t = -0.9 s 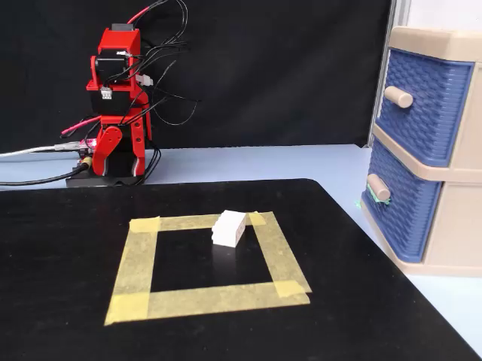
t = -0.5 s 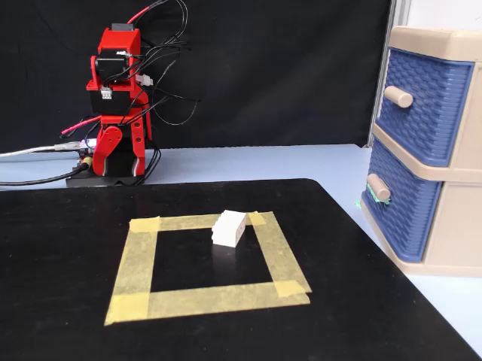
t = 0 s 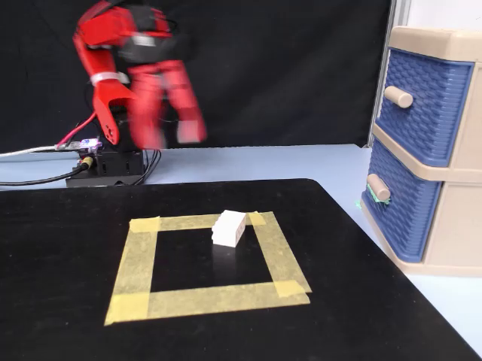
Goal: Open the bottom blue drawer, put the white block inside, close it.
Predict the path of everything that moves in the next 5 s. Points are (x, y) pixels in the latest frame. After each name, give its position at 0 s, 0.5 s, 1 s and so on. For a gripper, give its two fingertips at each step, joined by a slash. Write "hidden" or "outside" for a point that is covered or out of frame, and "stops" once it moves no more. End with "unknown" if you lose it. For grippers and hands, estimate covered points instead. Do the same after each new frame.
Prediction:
white block: (229, 228) (229, 228) (229, 228) (229, 228) (229, 228) (229, 228) (229, 228) (229, 228) (233, 179) (281, 112) (346, 120)
blue drawer with green-tied handle: (444, 196) (444, 196) (444, 196) (431, 195) (367, 192) stops
red gripper: (153, 149)/(192, 141) (275, 179)/(296, 153) (375, 204)/(381, 165) (365, 203)/(372, 177) (290, 201)/(301, 172) (234, 201)/(261, 194) (202, 207)/(239, 213) (204, 223)/(243, 229) (211, 191)/(252, 189) (263, 131)/(302, 117) (302, 116)/(338, 97)

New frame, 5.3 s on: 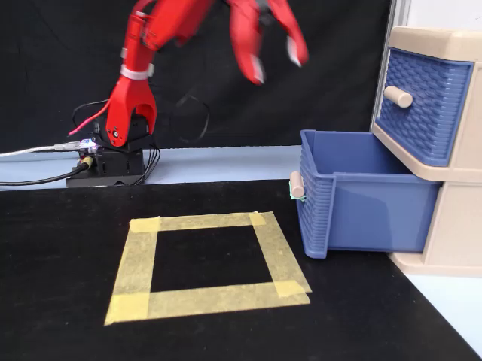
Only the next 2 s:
blue drawer with green-tied handle: (367, 192) (385, 193) (427, 195) (447, 196) (447, 196)
red gripper: (260, 83)/(300, 65) (217, 167)/(262, 165) (313, 191)/(356, 179) (269, 195)/(311, 184) (132, 189)/(170, 189)

